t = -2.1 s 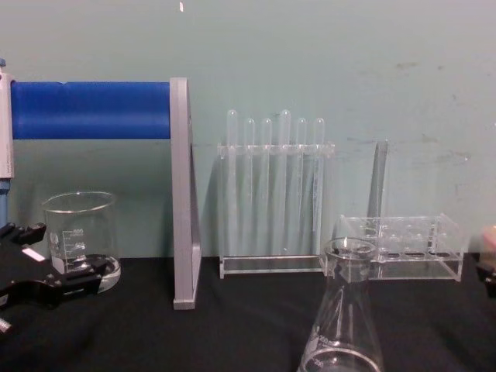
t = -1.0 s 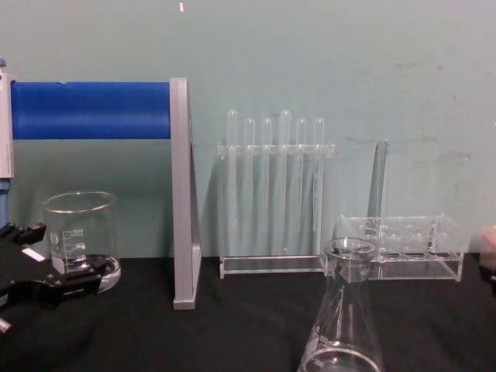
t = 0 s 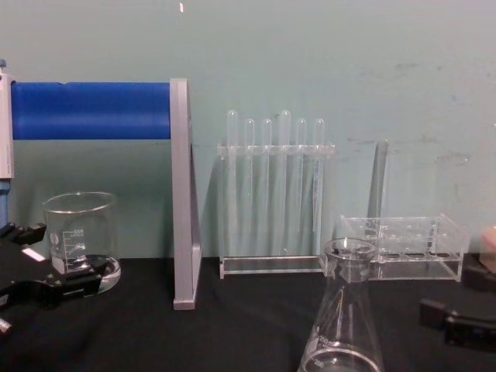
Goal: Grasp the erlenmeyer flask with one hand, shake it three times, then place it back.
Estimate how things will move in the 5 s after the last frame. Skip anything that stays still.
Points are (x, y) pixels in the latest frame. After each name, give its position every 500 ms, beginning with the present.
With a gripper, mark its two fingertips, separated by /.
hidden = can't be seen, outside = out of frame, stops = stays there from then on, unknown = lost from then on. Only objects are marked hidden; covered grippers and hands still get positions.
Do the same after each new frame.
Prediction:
clear glass Erlenmeyer flask: (343, 331) (343, 331) (343, 331) (343, 331) (343, 331) (343, 331) (343, 331) (343, 331) (343, 331) (342, 330) (356, 291)
robot's right gripper: (422, 308)/(465, 274) (367, 306)/(404, 273) (337, 294)/(373, 261) (326, 295)/(362, 262) (319, 295)/(355, 262) (319, 292)/(356, 261) (319, 292)/(356, 261) (320, 289)/(353, 261) (328, 282)/(346, 267) (329, 282)/(345, 268) (334, 252)/(352, 240)

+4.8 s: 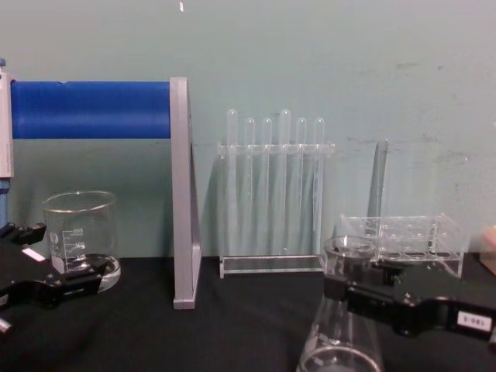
clear glass Erlenmeyer flask: (342, 329) (377, 234) (407, 195) (402, 188) (334, 203) (277, 216) (350, 190) (472, 171) (444, 178) (311, 203) (288, 206)
robot's right gripper: (328, 279)/(345, 265) (369, 176)/(391, 170) (414, 129)/(439, 126) (407, 129)/(432, 126) (321, 144)/(344, 137) (253, 157)/(275, 148) (347, 127)/(370, 122) (492, 114)/outside (451, 119)/(477, 116) (288, 144)/(312, 136) (268, 142)/(291, 134)

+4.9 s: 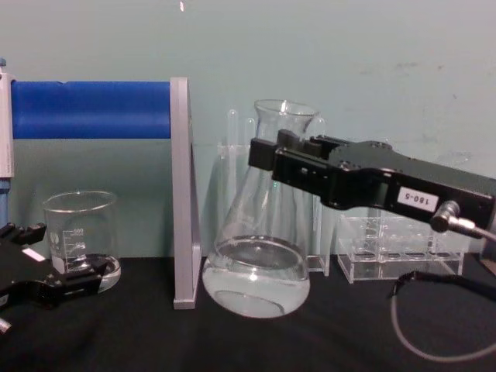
clear glass Erlenmeyer flask: (264, 213) (383, 180) (493, 174) (412, 186) (315, 204) (306, 204) (409, 189) (473, 184) (418, 199) (341, 214) (339, 219)
robot's right gripper: (255, 147)/(279, 138) (381, 120)/(406, 116) outside (450, 121)/(476, 118) (305, 141)/(328, 135) (288, 143)/(311, 137) (416, 122)/(440, 119) outside (397, 144)/(421, 140) (333, 151)/(355, 146) (334, 152)/(356, 146)

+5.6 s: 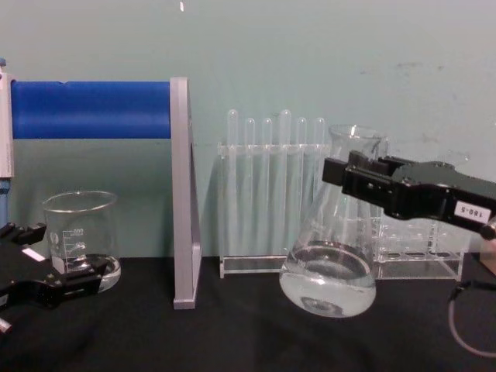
clear glass Erlenmeyer flask: (336, 226) (332, 264) (332, 296) (330, 315) (330, 319) (329, 323) stops
robot's right gripper: (329, 166)/(350, 159) (323, 206)/(342, 196) (319, 246)/(337, 234) (316, 264)/(333, 251) (316, 269)/(333, 256) (314, 273)/(331, 259) (313, 276)/(330, 263) stops

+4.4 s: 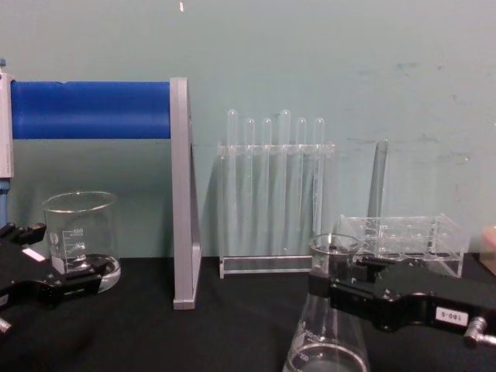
robot's right gripper: (313, 277)/(330, 263) (313, 277)/(330, 263) (309, 280)/(333, 261) (303, 287)/(341, 256) (303, 287)/(341, 256) (303, 290)/(341, 259) (319, 298)/(356, 264) (384, 275)/(423, 244) (430, 190)/(479, 175) (435, 205)/(491, 193) (428, 262)/(483, 252)

